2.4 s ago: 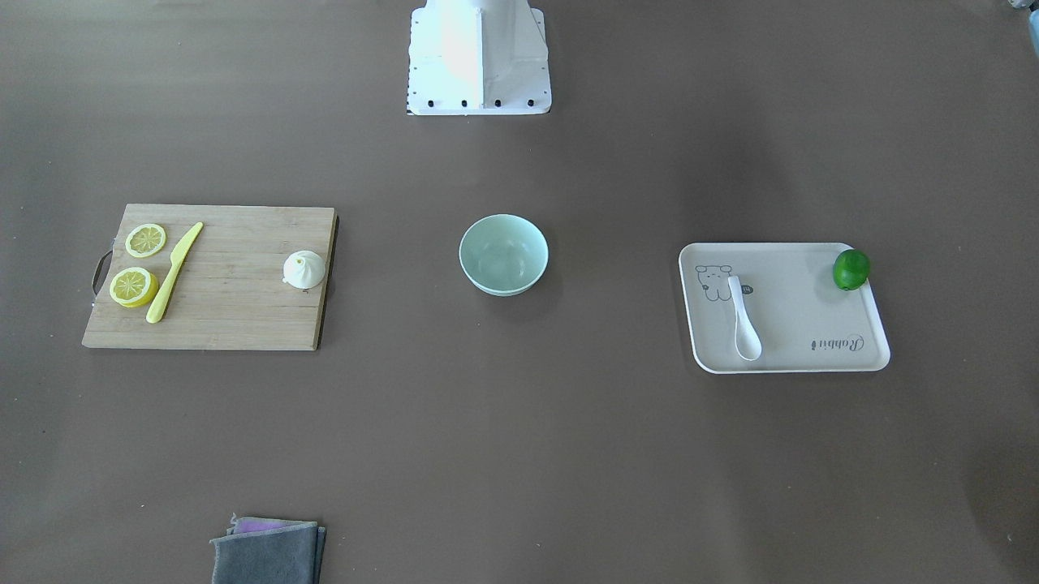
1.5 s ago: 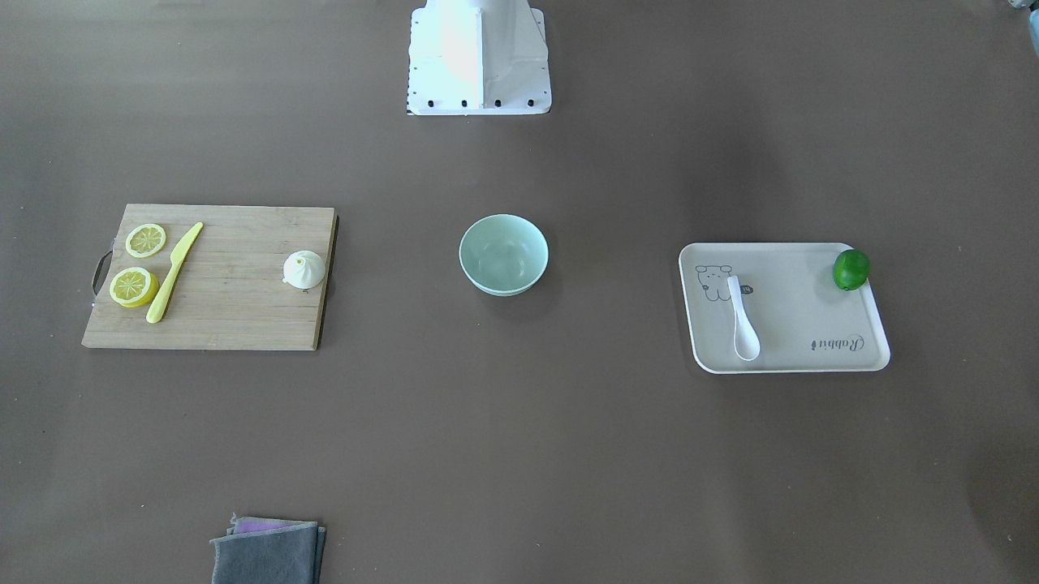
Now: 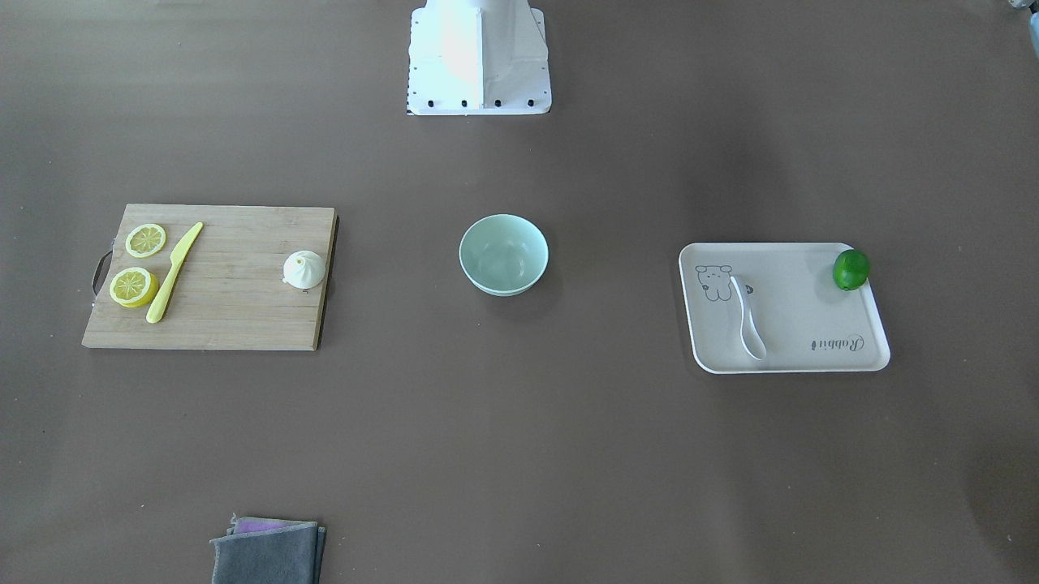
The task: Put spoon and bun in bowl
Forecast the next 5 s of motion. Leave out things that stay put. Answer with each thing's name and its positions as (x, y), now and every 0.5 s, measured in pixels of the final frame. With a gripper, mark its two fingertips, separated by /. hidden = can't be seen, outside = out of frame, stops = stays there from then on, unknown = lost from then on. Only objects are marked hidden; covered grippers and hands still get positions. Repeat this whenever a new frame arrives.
white ceramic spoon: (748, 321) (748, 321) (748, 321) (748, 321) (748, 321) (748, 321) (748, 321) (748, 321) (748, 321) (759, 312) (769, 302)
robot's left gripper: outside outside outside/(1031, 215) (1006, 259)/(938, 248) (912, 274)/(848, 272) (818, 284)/(758, 281) (781, 304)/(724, 300) (778, 309)/(725, 305) (769, 306)/(719, 303) (753, 307)/(734, 306) (753, 288)/(743, 287)
robot's right gripper: outside outside outside outside outside outside (11, 274)/outside (73, 276)/(7, 283) (96, 280)/(29, 287) (103, 282)/(36, 288) (120, 281)/(54, 288)

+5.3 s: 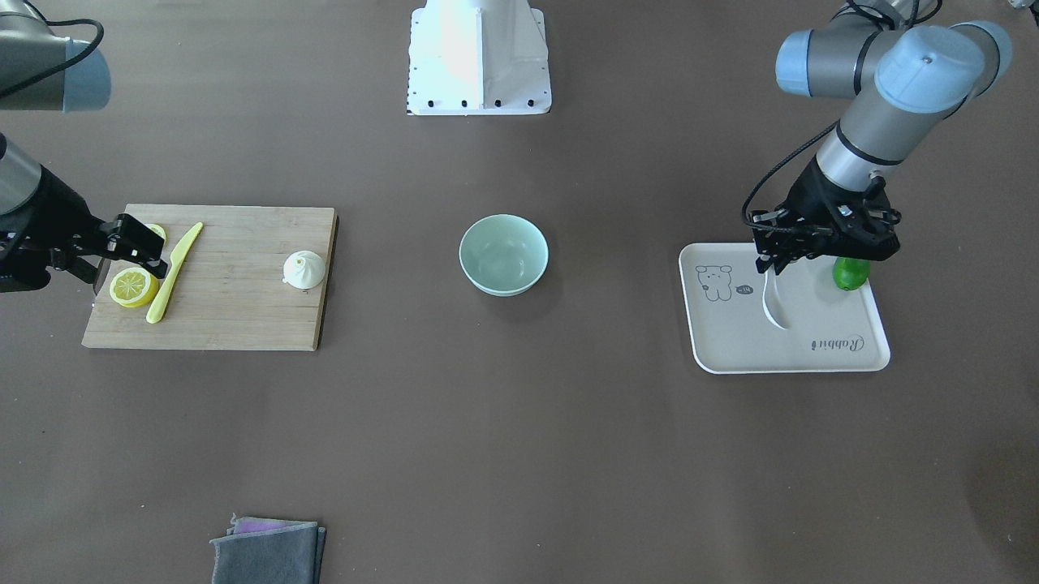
white ceramic spoon: (774, 297) (735, 300) (674, 289) (611, 277) (561, 267) (532, 262) (508, 256) (507, 247) (507, 237) (507, 244) (507, 251)
white bun: (304, 269) (304, 269) (304, 269) (304, 269) (303, 268) (303, 266) (304, 264) (315, 264) (326, 264) (335, 259) (344, 254)
robot's left gripper: (769, 272)/(759, 271) (735, 272)/(725, 271) (627, 262)/(617, 261) (596, 260)/(586, 259) (560, 243)/(550, 242) (524, 239)/(514, 238) (512, 240)/(502, 239) (515, 235)/(505, 234) (512, 218)/(502, 217) (511, 212)/(501, 211) (525, 219)/(496, 217)
robot's right gripper: (165, 275)/(100, 280) (274, 250)/(214, 254) (319, 242)/(262, 245) (331, 260)/(276, 263) (327, 271)/(287, 272) (310, 273)/(302, 273) (309, 266)/(302, 266) (315, 267)/(310, 267) (326, 268)/(321, 268) (327, 269)/(322, 268) (333, 263)/(328, 262)

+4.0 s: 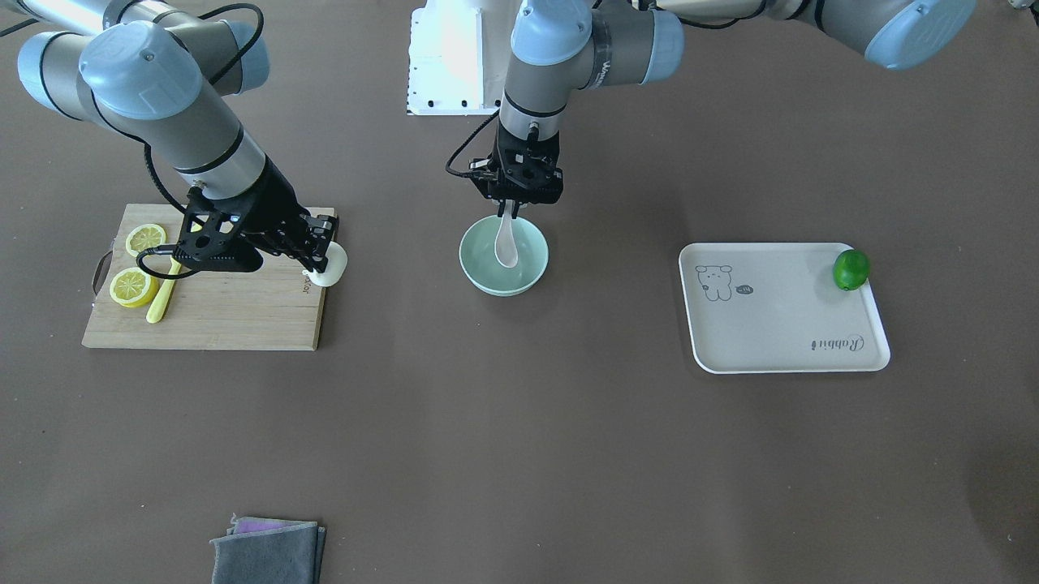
white bun: (326, 264) (335, 259) (344, 254) (361, 251) (407, 258) (453, 264) (490, 269) stops
robot's left gripper: (512, 218)/(502, 217) (511, 212)/(501, 211) (526, 220)/(496, 217) (580, 250)/(520, 245) (715, 309)/(647, 300) (827, 333)/(751, 327) (837, 334)/(761, 328) (846, 323)/(772, 311) (957, 316)/(876, 307) outside outside
robot's right gripper: (327, 268)/(322, 268) (327, 269)/(322, 268) (333, 262)/(328, 262) (363, 250)/(358, 250) (429, 237)/(424, 237) (485, 250)/(480, 250) (507, 248)/(484, 251) (428, 219)/(367, 233) (214, 234)/(144, 252) outside outside

